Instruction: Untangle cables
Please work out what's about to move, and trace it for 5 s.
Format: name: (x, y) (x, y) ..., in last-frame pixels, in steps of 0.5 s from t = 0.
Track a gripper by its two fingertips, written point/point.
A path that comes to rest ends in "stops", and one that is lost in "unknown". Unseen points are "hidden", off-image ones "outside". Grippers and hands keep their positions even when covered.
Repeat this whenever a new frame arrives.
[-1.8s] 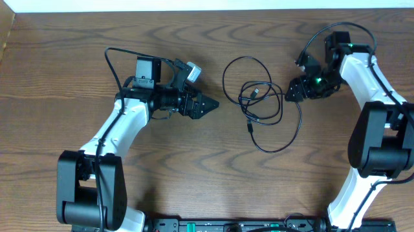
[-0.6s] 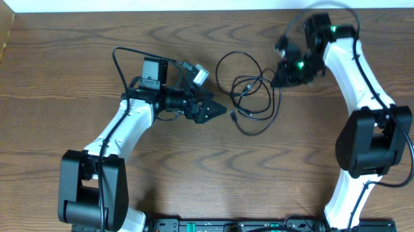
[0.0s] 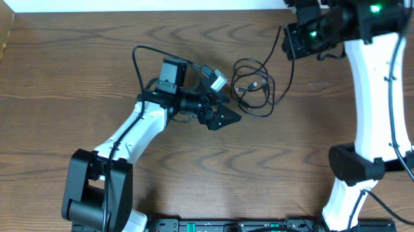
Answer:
long black cable: (267, 73) (290, 70) (323, 76) (356, 82) (317, 81) (288, 72) (282, 65) (292, 72) (318, 101) (329, 116) (329, 116)
robot's left gripper: (230, 101)/(241, 118) (233, 104)/(249, 124) (230, 106)/(247, 124) (232, 102)/(249, 120) (233, 100)/(250, 118) (220, 93)/(238, 106) (212, 86)/(231, 99) stops
robot's right gripper: (284, 46)/(284, 46) (309, 44)/(309, 44) (366, 50)/(366, 50) (396, 54)/(396, 54) (331, 39)/(331, 39) (301, 51)/(301, 51) (298, 62)/(298, 62) (333, 46)/(333, 46) (322, 46)/(334, 46) (305, 53)/(324, 51) (300, 74)/(316, 73)

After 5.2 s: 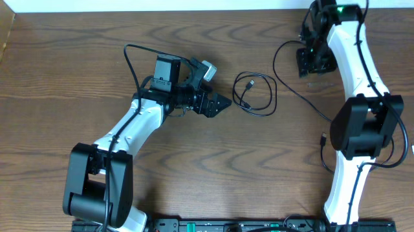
long black cable: (329, 116) (329, 116) (329, 116) (329, 116) (329, 116) (328, 117) (328, 117) (318, 111) (300, 96) (293, 94) (289, 90)
robot's right gripper: (302, 75)/(317, 73) (304, 106)/(321, 102) (311, 105)/(328, 102) (331, 110)/(350, 111) (356, 116)/(375, 121) (368, 127)/(387, 135) (373, 131)/(393, 139) (362, 131)/(375, 139) (339, 128)/(339, 128) (319, 121)/(319, 121) (312, 103)/(312, 103)

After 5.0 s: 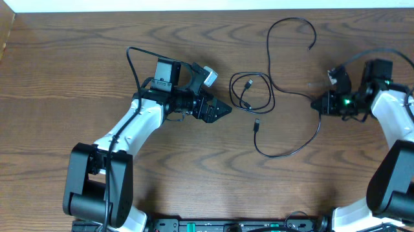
long black cable: (289, 90) (304, 74) (346, 62) (380, 70) hidden hidden hidden hidden hidden hidden hidden
robot's left gripper: (214, 97)/(231, 109) (214, 97)/(231, 109) (215, 100)/(231, 112) (223, 106)/(239, 119) (239, 114)/(253, 131) (239, 114)/(253, 130) (239, 114)/(253, 130) (239, 114)/(253, 130) (240, 112)/(254, 129) (239, 111)/(253, 128) (237, 108)/(252, 127)
robot's right gripper: (312, 103)/(312, 103) (331, 77)/(331, 77) (401, 41)/(401, 41) outside outside outside outside outside outside outside outside

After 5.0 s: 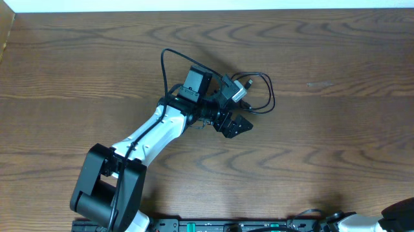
robot's left gripper: (237, 108)/(252, 127) (236, 108)/(252, 126) (242, 112)/(258, 131) (244, 113)/(259, 132) (244, 113)/(259, 132) (237, 105)/(256, 123) (204, 82)/(231, 92) (185, 78)/(212, 82) (174, 85)/(202, 85) (168, 94)/(196, 91) (176, 94)/(203, 96)
robot's right gripper: outside outside outside outside outside outside (394, 48)/outside (309, 63)/(339, 63) (263, 76)/(290, 69) (240, 87)/(261, 78) (240, 98)/(255, 91)

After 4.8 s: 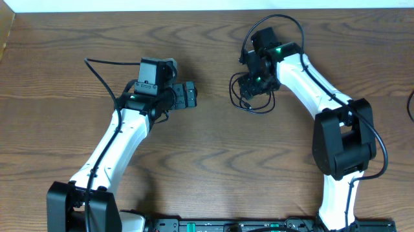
coiled black cable: (252, 93) (252, 93) (252, 93) (252, 93) (248, 96) (243, 100) (249, 98) (268, 100) (275, 108) (271, 119) (270, 121)
robot's left gripper: (168, 95)/(196, 92) (186, 94)/(211, 99) (189, 95)/(213, 101) (187, 92)/(212, 96) (172, 88)/(196, 84) (173, 90)/(196, 86) (173, 92)/(197, 87) (173, 96)/(197, 91) stops
robot's right gripper: (242, 94)/(258, 88) (239, 107)/(253, 102) (241, 106)/(254, 101) (239, 110)/(252, 105) (232, 113)/(242, 109) (232, 114)/(232, 114) (237, 107)/(238, 107) (268, 89)/(269, 89) (272, 95)/(273, 95) (251, 119)/(278, 110) (268, 103)/(297, 102)

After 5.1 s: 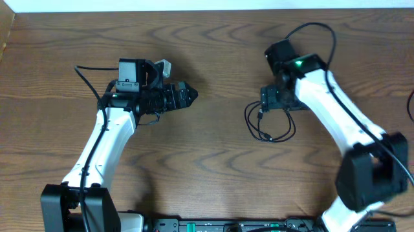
coiled black cable: (270, 121) (270, 121) (270, 121) (270, 121) (268, 121) (254, 115) (250, 110) stops
robot's right gripper: (268, 107)/(296, 106) (271, 117)/(297, 117) (283, 117)/(309, 119) (280, 117)/(298, 118) (280, 117)/(290, 118) (274, 119)/(274, 119) (273, 79)/(273, 79) (270, 94)/(285, 95) (264, 94)/(276, 94) (264, 86)/(276, 87) (262, 93)/(274, 94)

